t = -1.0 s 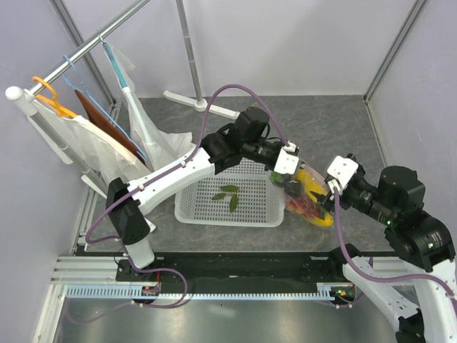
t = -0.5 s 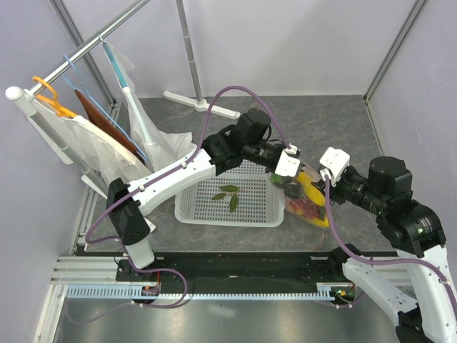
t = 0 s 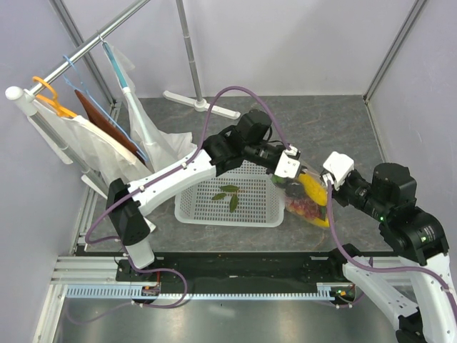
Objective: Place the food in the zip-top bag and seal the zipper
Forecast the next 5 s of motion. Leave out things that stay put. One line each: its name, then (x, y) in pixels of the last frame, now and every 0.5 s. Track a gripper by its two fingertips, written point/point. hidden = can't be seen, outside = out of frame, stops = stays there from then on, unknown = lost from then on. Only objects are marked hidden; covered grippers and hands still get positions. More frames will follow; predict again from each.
robot's left gripper: (304, 170)/(304, 170) (290, 155)/(290, 155) (274, 147)/(274, 147) (277, 134)/(274, 151) (298, 149)/(296, 155) (305, 153)/(304, 155) (271, 132)/(270, 157) (242, 137)/(247, 164) (238, 141)/(244, 166) stops
robot's right gripper: (322, 176)/(322, 176) (327, 177)/(327, 177) (329, 177)/(329, 177) (331, 178)/(331, 178) (333, 178)/(333, 178) (327, 176)/(327, 176) (315, 176)/(337, 152) (289, 177)/(300, 155) (277, 181)/(284, 161) (294, 179)/(294, 179) (299, 163)/(299, 163)

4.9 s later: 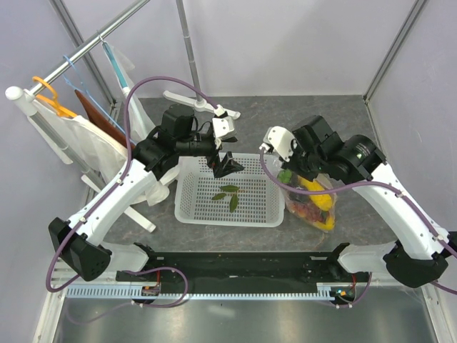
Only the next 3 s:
clear zip-top bag of toy food: (307, 193) (304, 194) (304, 194) (313, 188) (346, 149) (349, 134) (337, 176)
robot's right gripper: (299, 167)/(299, 167) (294, 175)/(304, 156) (290, 177)/(296, 163) (312, 167)/(312, 167) (361, 119)/(361, 119) (342, 143)/(342, 143) (328, 198)/(332, 185)

